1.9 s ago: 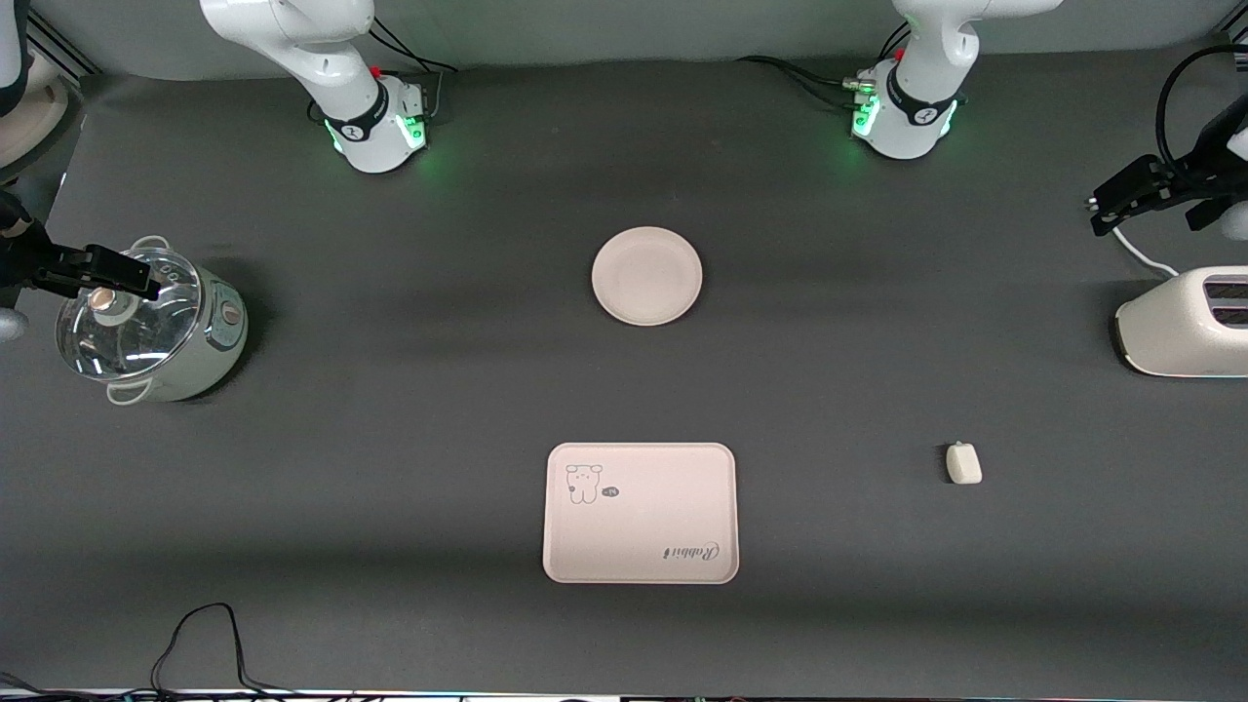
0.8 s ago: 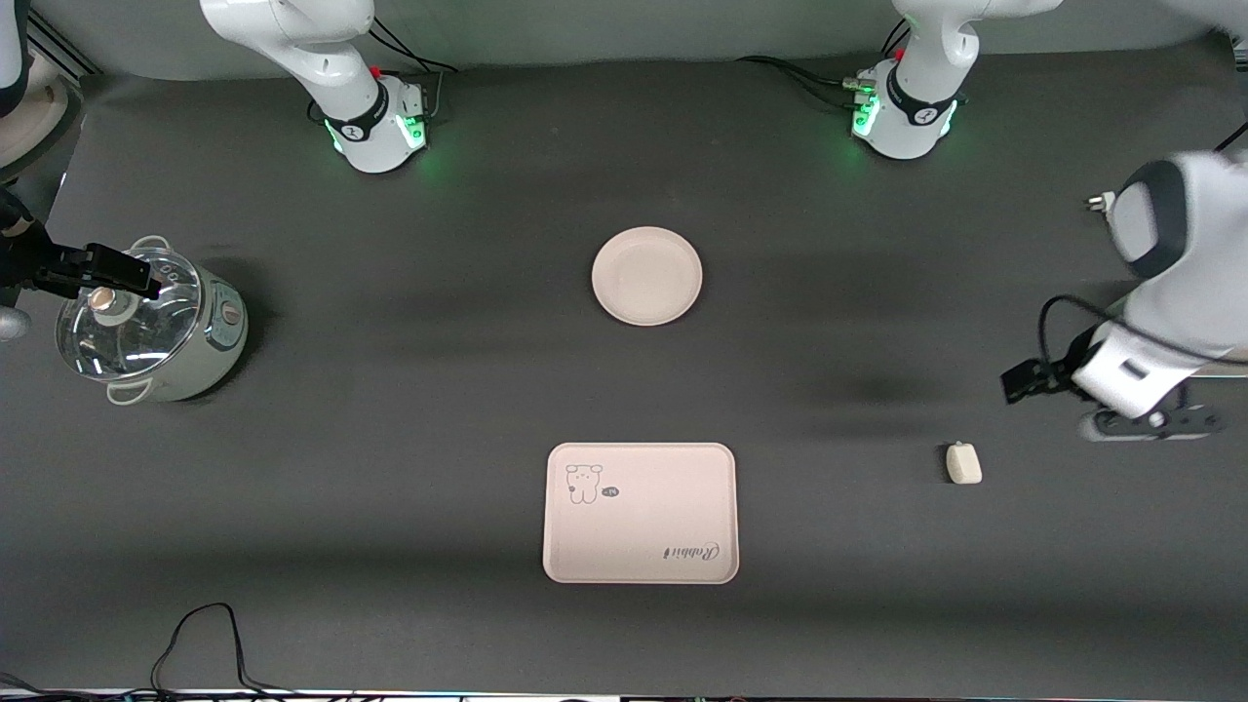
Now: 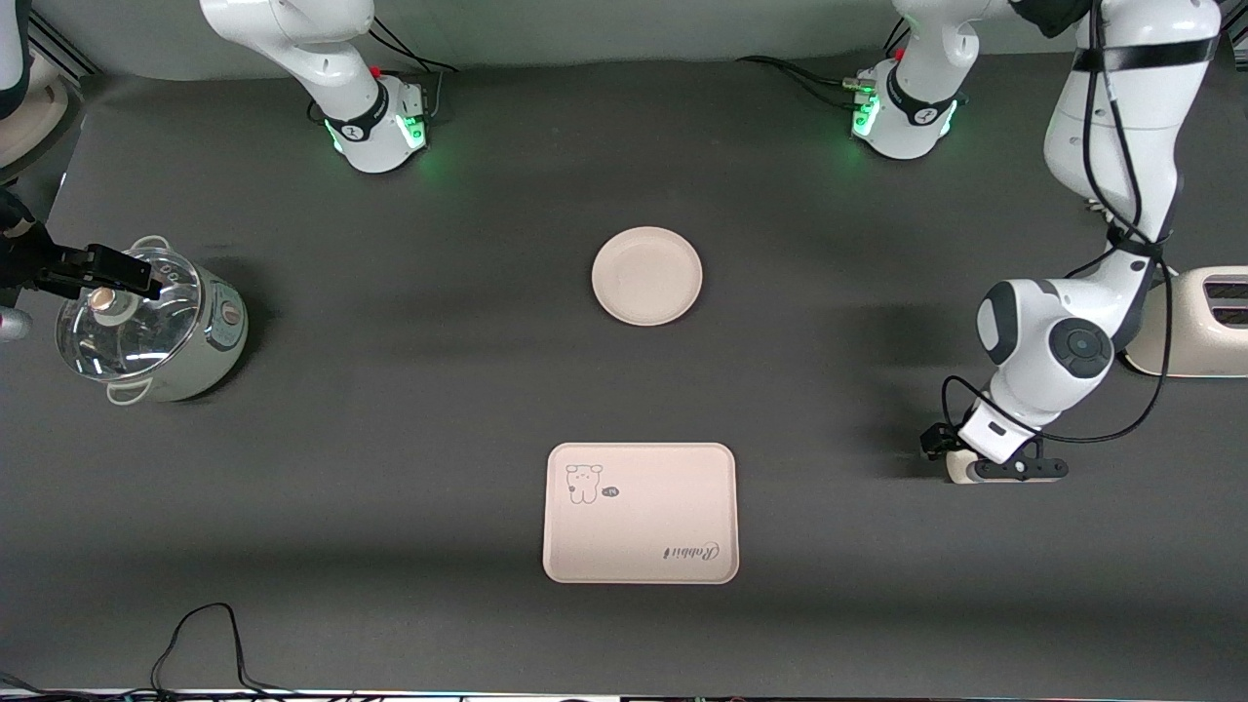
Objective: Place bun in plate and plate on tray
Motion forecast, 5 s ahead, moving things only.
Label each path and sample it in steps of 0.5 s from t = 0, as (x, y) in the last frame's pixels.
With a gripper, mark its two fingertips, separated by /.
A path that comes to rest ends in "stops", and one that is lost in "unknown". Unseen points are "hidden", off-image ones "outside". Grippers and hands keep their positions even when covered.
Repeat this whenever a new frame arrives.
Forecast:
white bun: (963, 462) (961, 466) (969, 474) (913, 391) (797, 308) (702, 257) hidden hidden hidden hidden (651, 281)
robot's left gripper: (932, 455)/(984, 453) (942, 457)/(960, 457) (954, 464)/(961, 463) (912, 391)/(919, 390) (763, 280)/(770, 278) (658, 253)/(664, 252) (637, 271)/(643, 269) (626, 278)/(650, 273) (615, 278)/(662, 268) (632, 295)/(681, 281) (743, 331)/(806, 317)
robot's right gripper: (82, 292)/(156, 292) (83, 292)/(156, 292) (84, 292)/(157, 293) (86, 292)/(159, 293) (87, 292)/(160, 293) (87, 292)/(160, 293) (87, 292)/(160, 293) (87, 292)/(160, 293) (87, 292)/(160, 293) (91, 292)/(163, 293) (143, 293)/(215, 288)

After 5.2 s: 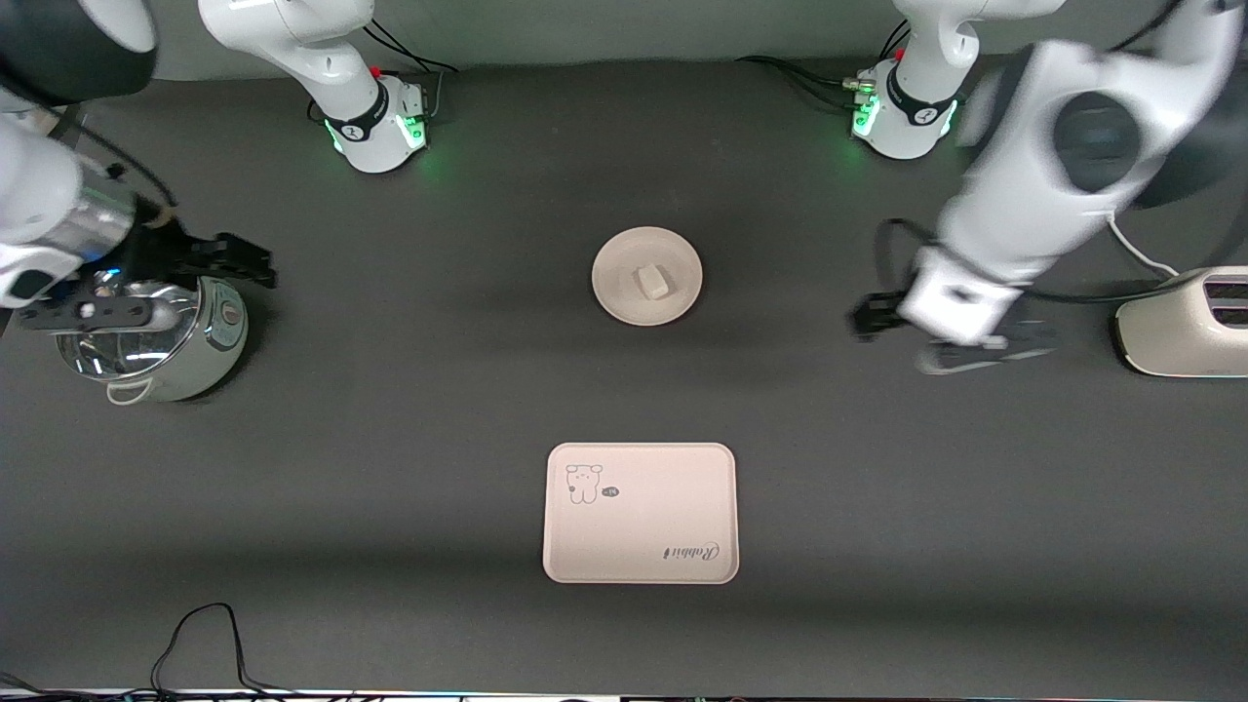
robot's left gripper: (862, 335)/(930, 320) (1049, 336)/(1122, 325) (1053, 323)/(1128, 314) (1060, 304)/(1137, 294) (1069, 302)/(1146, 291) (1055, 301)/(1133, 293) (1059, 301)/(1136, 292) (1054, 302)/(1131, 295) (1059, 304)/(1137, 295) stops
robot's right gripper: (201, 283)/(272, 280) (380, 233)/(450, 232) (495, 156)/(565, 148) (515, 162)/(579, 150) (531, 210)/(588, 200) (555, 252)/(607, 244) (563, 285)/(609, 279) (567, 290)/(612, 283) (574, 287)/(615, 280) (593, 287)/(601, 286) (598, 286)/(600, 286)

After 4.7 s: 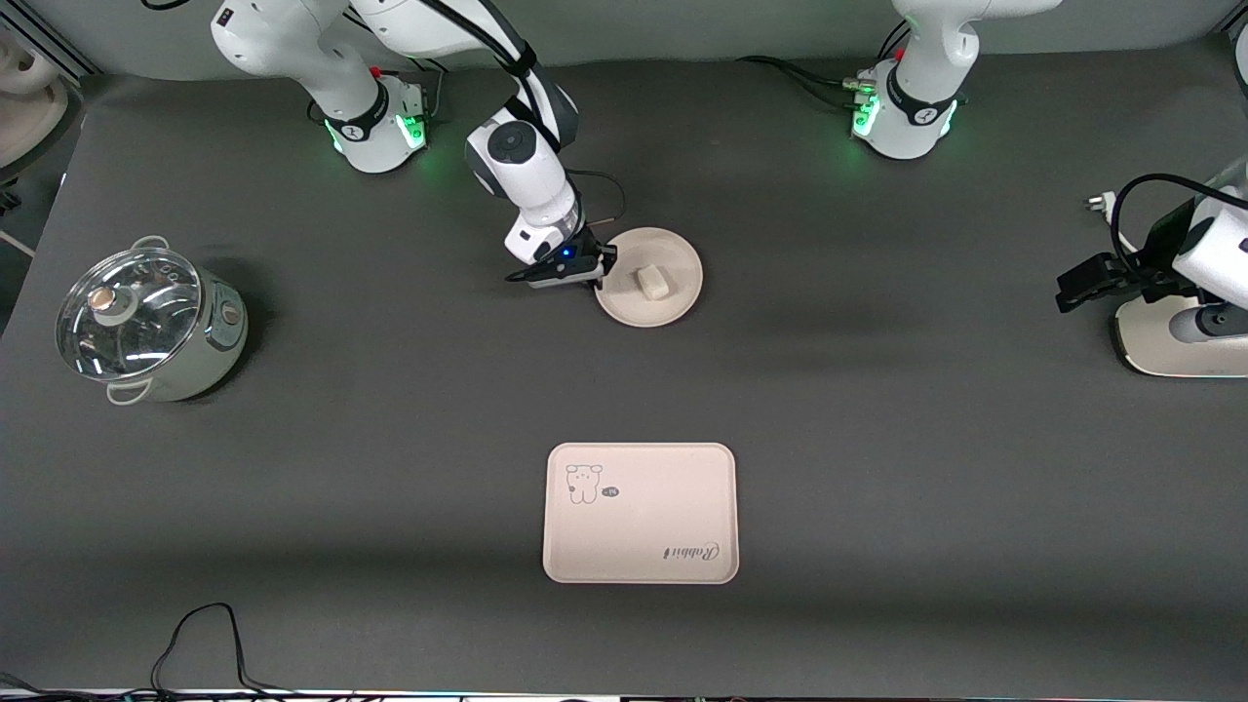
white bun: (653, 283) (657, 285) (654, 260) (652, 236) (653, 319) (655, 411) (657, 503) (652, 526) stops
round pale pink plate: (647, 277) (653, 277) (650, 252) (648, 226) (649, 308) (651, 400) (653, 491) (649, 516) stops
robot's right gripper: (596, 287)/(599, 286) (601, 286)/(603, 285) (589, 267)/(591, 267) (583, 234)/(586, 233) (568, 316)/(571, 316) (576, 442)/(579, 442) (587, 497)/(590, 498) (585, 513)/(587, 513) (587, 513)/(589, 513) (583, 511)/(596, 513) (552, 492)/(601, 500)

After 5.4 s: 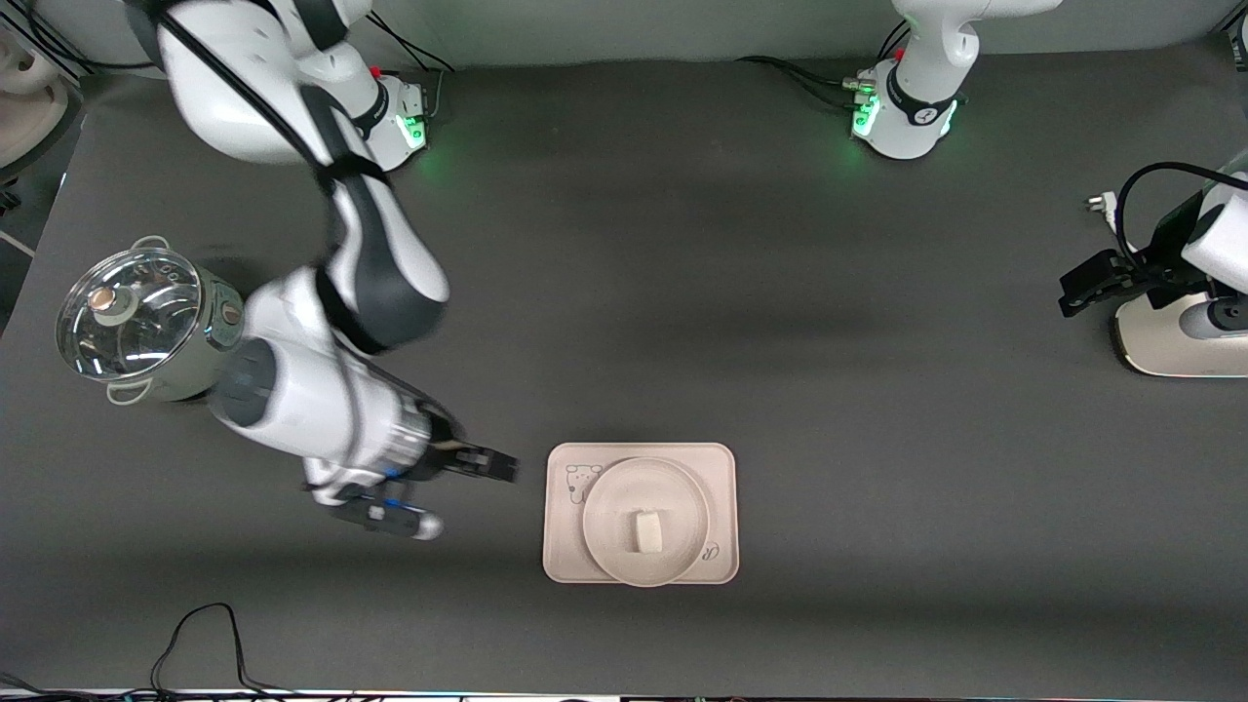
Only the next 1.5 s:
robot's right gripper: (456, 463)/(512, 474) (266, 346)/(328, 350) (119, 308)/(192, 304) (109, 312)/(179, 310)

